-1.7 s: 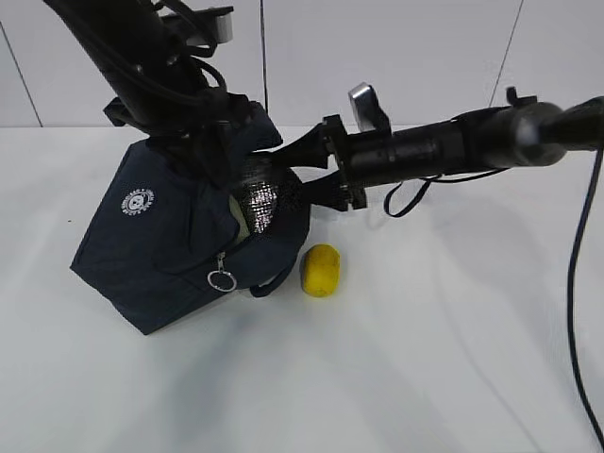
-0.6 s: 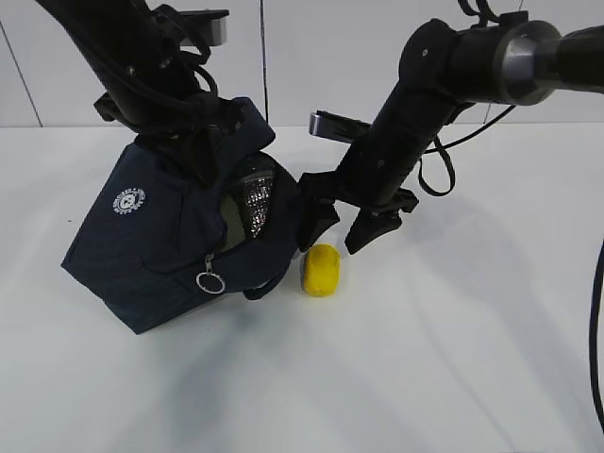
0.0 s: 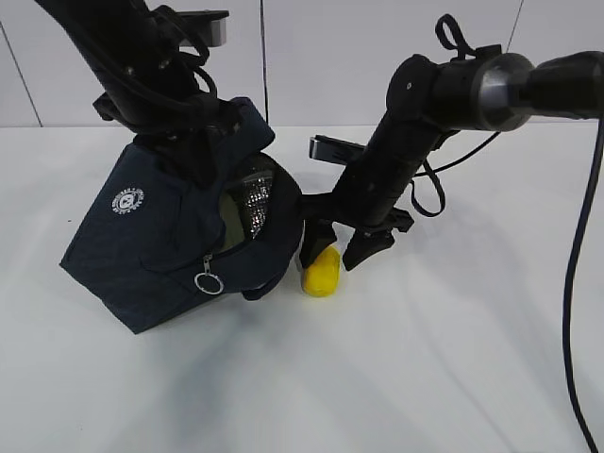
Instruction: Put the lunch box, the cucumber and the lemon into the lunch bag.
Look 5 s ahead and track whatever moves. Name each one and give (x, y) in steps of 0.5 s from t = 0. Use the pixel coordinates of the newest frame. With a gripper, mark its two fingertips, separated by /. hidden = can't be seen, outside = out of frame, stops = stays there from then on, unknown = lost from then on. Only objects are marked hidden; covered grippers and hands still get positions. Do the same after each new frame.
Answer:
navy lunch bag: (183, 219) (183, 219) (183, 219) (183, 219) (183, 219) (183, 219) (183, 219) (183, 219) (183, 219) (206, 209) (274, 190)
yellow lemon: (321, 270) (329, 249) (337, 227) (334, 208) (286, 197) (241, 210) (249, 205) (250, 204) (249, 203) (263, 186) hidden
robot's left gripper: (206, 180)/(207, 180) (205, 180)/(207, 180) (205, 180)/(207, 180) (205, 180)/(207, 180) (208, 180)/(210, 180) (209, 180)/(211, 180) (209, 180)/(211, 180) (209, 180)/(211, 180) (209, 180)/(211, 180) (219, 176)/(221, 176) (261, 160)/(263, 160)
robot's right gripper: (304, 263)/(340, 266) (300, 266)/(336, 270) (307, 271)/(331, 274) (322, 193)/(345, 198) (269, 166)/(286, 179) (240, 173)/(259, 193) (262, 167)/(281, 187) (295, 190)/(316, 206) (278, 220)/(291, 230) (290, 210)/(290, 210) (327, 136)/(327, 136)

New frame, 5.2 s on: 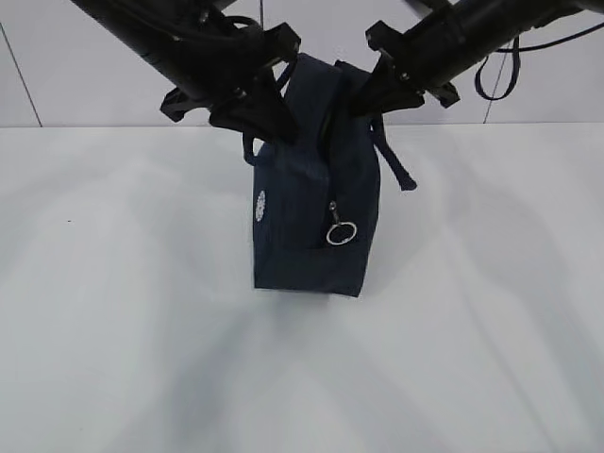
robot's left gripper: (290, 138)/(292, 137) (304, 164)/(310, 161) (271, 164)/(303, 149) (189, 76)/(223, 67) outside outside outside outside/(21, 72) outside/(23, 71) (25, 129)/(56, 135) (58, 169)/(87, 175)
robot's right gripper: (348, 116)/(348, 116) (364, 124)/(364, 125) (338, 106)/(358, 117) (341, 3)/(362, 17) outside outside (473, 46)/(494, 44) (444, 173)/(462, 165) (399, 248)/(412, 239) (350, 274)/(358, 254) (335, 262)/(344, 237)

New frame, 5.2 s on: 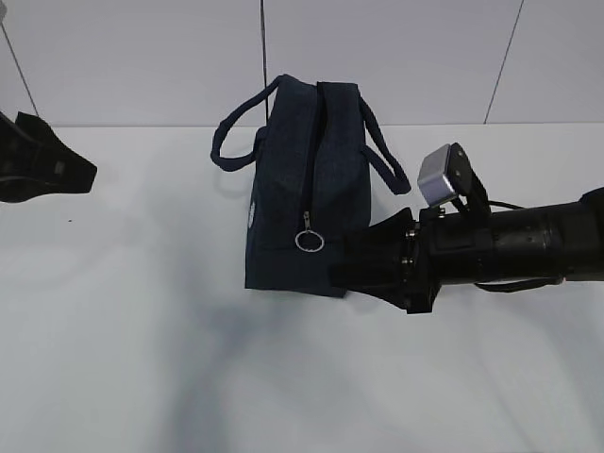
robot's right gripper: (330, 273)/(341, 247) (319, 270)/(329, 244) (299, 289)/(309, 260) (292, 269)/(303, 246) (299, 309)/(307, 285) (304, 281)/(318, 262) (296, 264)/(309, 246) (291, 259)/(303, 242) (293, 261)/(305, 242) (288, 251)/(299, 233) (281, 262)/(289, 250)

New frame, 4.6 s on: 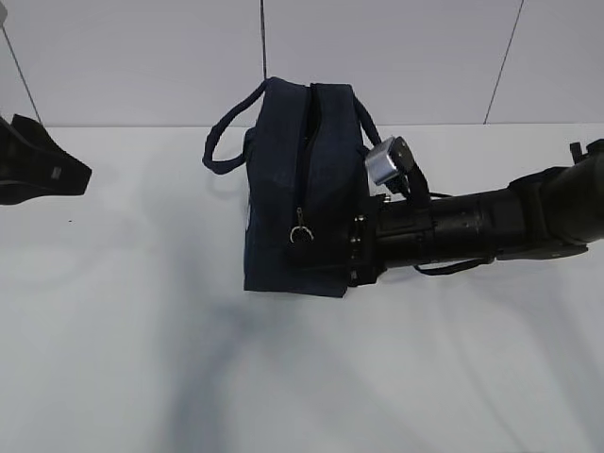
robot's left gripper: (60, 172)/(86, 179) (60, 172)/(85, 179) (60, 175)/(85, 181) (60, 176)/(84, 182) (60, 176)/(84, 182) (62, 179)/(86, 184) (66, 179)/(90, 184) (107, 194)/(130, 201) (182, 237)/(219, 245) (209, 226)/(246, 239) (220, 210)/(255, 225)
robot's right gripper: (285, 257)/(296, 238) (281, 257)/(288, 248) (289, 253)/(289, 253) (278, 247)/(278, 247) (278, 235)/(278, 235) (280, 235)/(280, 235) (280, 226)/(280, 226) (278, 196)/(279, 196) (277, 181)/(277, 181) stops

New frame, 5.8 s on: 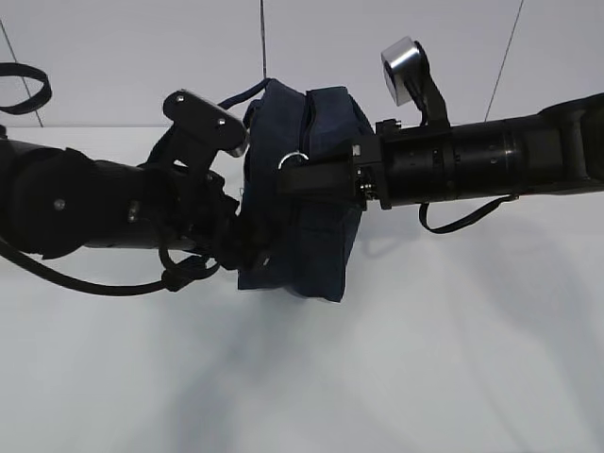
navy lunch bag: (301, 191) (298, 189) (293, 194) (290, 196) (290, 200) (295, 206) (298, 214) (299, 221) (298, 223) (296, 225) (293, 228)
robot's left gripper: (243, 213)/(275, 233) (257, 207)/(266, 213) (258, 224)/(259, 224) (257, 231)/(258, 231) (256, 236)/(256, 236) (261, 247)/(262, 247) (270, 257)/(270, 257) (264, 270)/(265, 270) (262, 276)/(262, 276) (260, 281)/(260, 282) (257, 288)/(258, 288)
robot's right gripper: (277, 182)/(277, 182) (277, 183)/(277, 183) (275, 173)/(275, 173) (272, 140)/(272, 140) (276, 127)/(276, 127) (286, 109)/(286, 109) (301, 105)/(301, 105) (315, 102)/(316, 102) (322, 79)/(322, 79) (310, 79)/(310, 79) (302, 85)/(302, 85)

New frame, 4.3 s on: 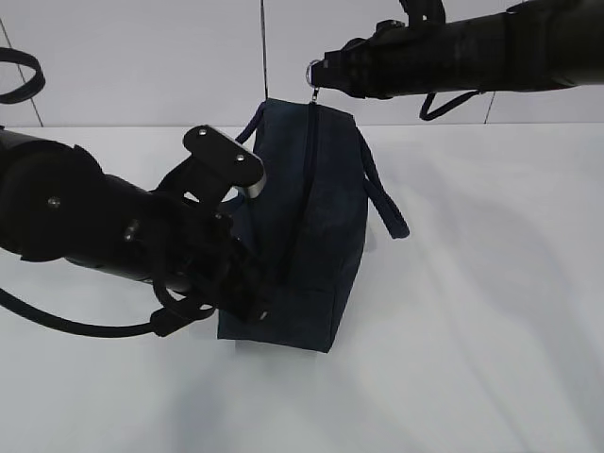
navy lunch bag: (297, 224) (295, 226) (290, 232) (285, 235) (284, 236) (284, 236) (283, 237) (268, 232) (244, 222) (225, 189) (218, 167)
robot's left gripper: (260, 280)/(261, 280) (258, 286)/(258, 286) (255, 291)/(257, 292) (237, 285)/(262, 306) (145, 146)/(178, 155) (198, 111)/(229, 116) (222, 156)/(251, 159) (233, 167)/(234, 167) (217, 148)/(217, 148) (213, 110)/(213, 110) (202, 60)/(202, 60)
robot's right gripper: (314, 77)/(314, 77) (306, 85)/(306, 85) (296, 85)/(296, 85) (287, 88)/(287, 88) (281, 91)/(281, 91) (280, 91)/(280, 91) (280, 91)/(280, 91) (279, 91)/(279, 91) (305, 83)/(305, 83) (316, 80)/(316, 80) (317, 81)/(317, 81)

